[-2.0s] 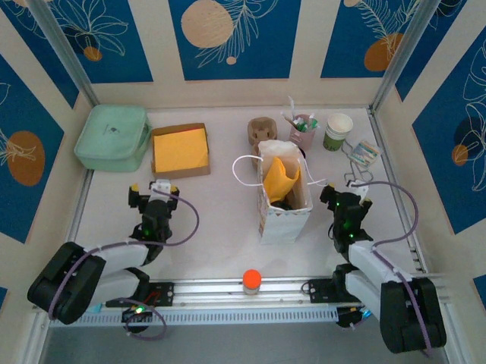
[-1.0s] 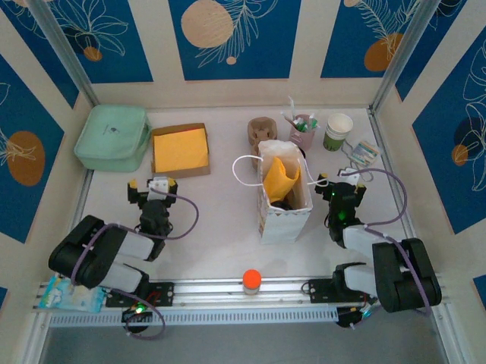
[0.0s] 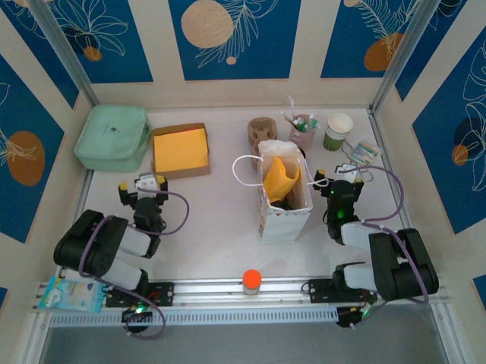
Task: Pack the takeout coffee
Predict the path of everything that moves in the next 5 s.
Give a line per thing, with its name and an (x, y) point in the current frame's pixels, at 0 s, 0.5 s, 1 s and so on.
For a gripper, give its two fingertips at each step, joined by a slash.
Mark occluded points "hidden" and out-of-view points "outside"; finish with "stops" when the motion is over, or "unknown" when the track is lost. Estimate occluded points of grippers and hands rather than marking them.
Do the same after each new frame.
robot's left gripper: (126, 182)/(154, 177) (129, 182)/(157, 178) (140, 178)/(168, 179) (145, 177)/(173, 179) (148, 176)/(175, 180) (148, 176)/(175, 180) (145, 175)/(172, 178) (140, 171)/(166, 172) stops
robot's right gripper: (326, 172)/(353, 178) (321, 172)/(348, 177) (309, 172)/(336, 172) (305, 175)/(332, 173) (307, 172)/(333, 171) (313, 166)/(339, 168) (311, 167)/(337, 168) (316, 168)/(341, 171) stops

